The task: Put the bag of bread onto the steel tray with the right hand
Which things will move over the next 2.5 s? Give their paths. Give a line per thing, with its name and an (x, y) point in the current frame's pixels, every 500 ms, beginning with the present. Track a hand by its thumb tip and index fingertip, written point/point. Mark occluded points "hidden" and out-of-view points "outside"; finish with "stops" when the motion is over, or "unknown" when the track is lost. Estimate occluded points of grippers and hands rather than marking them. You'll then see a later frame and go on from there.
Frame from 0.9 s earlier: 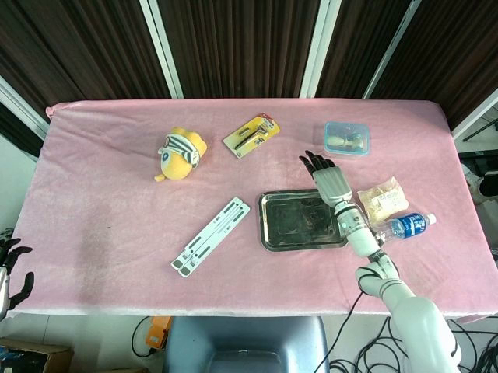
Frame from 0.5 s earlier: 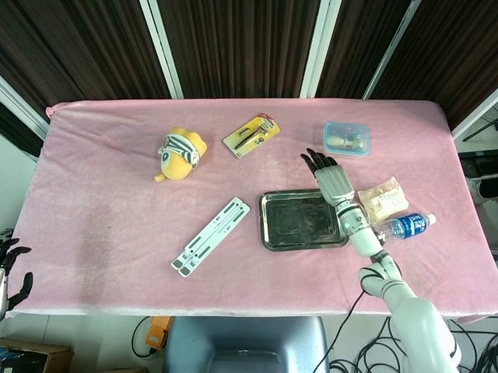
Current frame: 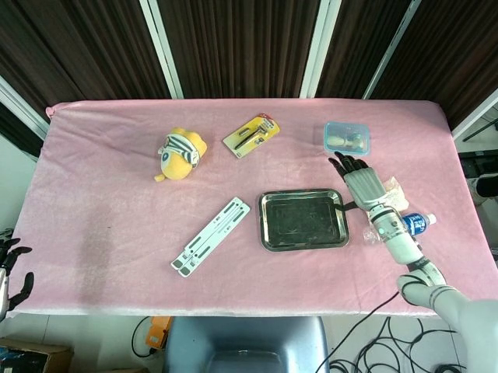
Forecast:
clear bag of bread: (383, 200) (383, 200) (383, 201) (381, 202) (348, 198) (303, 223)
plastic bottle with blue label: (399, 228) (399, 228) (399, 230) (403, 238) (407, 243) (408, 244)
right robot hand: (335, 206)/(329, 159) (366, 212)/(361, 167) (384, 217)/(379, 178) (378, 216)/(377, 192) (345, 211)/(345, 188) (317, 222)/(309, 180)

